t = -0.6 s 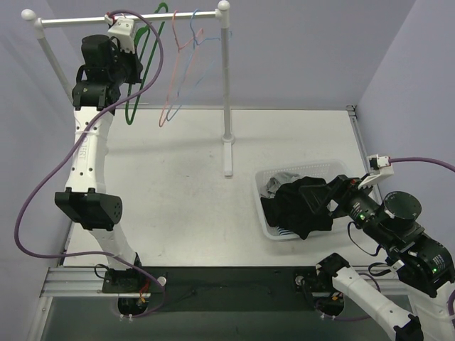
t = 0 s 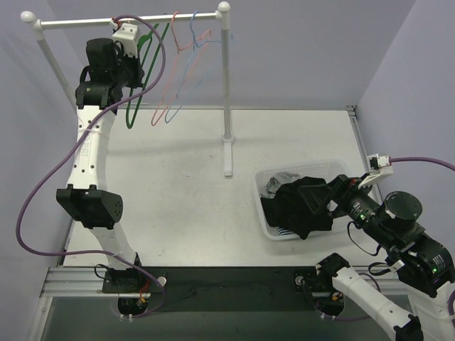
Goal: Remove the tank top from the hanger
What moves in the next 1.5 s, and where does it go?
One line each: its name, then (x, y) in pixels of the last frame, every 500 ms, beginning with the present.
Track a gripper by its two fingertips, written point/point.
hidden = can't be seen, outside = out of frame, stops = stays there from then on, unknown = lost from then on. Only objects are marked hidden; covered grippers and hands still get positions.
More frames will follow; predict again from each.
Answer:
robot's left gripper: (141, 70)/(142, 70) (115, 78)/(145, 81) (114, 147)/(144, 149) (156, 181)/(177, 188)
robot's right gripper: (299, 187)/(317, 185) (296, 189)/(313, 187) (292, 193)/(315, 195) (294, 193)/(317, 197)

